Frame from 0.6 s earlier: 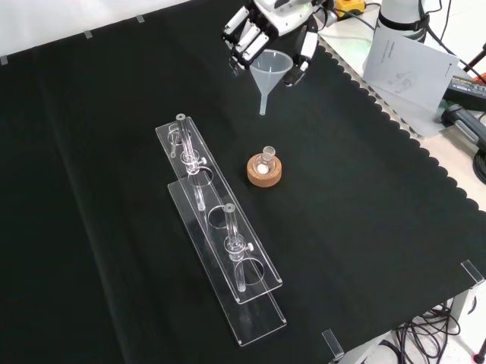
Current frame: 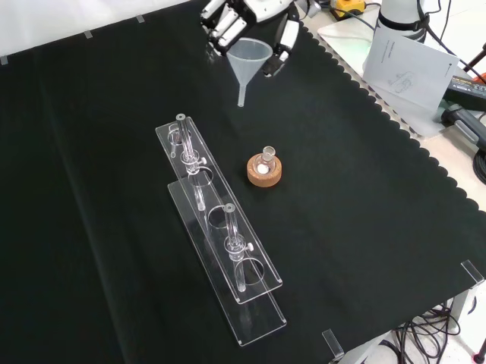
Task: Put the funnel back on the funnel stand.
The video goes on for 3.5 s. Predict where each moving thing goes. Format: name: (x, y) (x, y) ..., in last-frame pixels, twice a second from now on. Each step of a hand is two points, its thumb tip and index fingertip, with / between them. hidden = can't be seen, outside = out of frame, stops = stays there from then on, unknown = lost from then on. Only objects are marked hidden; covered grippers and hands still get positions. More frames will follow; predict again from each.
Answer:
translucent plastic funnel: (248, 64) (220, 69) (193, 75) (180, 84) (176, 97) (176, 107) (177, 116) (177, 126)
white and black robot hand: (267, 75)/(213, 60) (240, 82)/(185, 67) (213, 88)/(156, 74) (200, 98)/(144, 84) (196, 110)/(141, 99) (206, 109)/(147, 97) (223, 100)/(155, 85) (241, 91)/(164, 74)

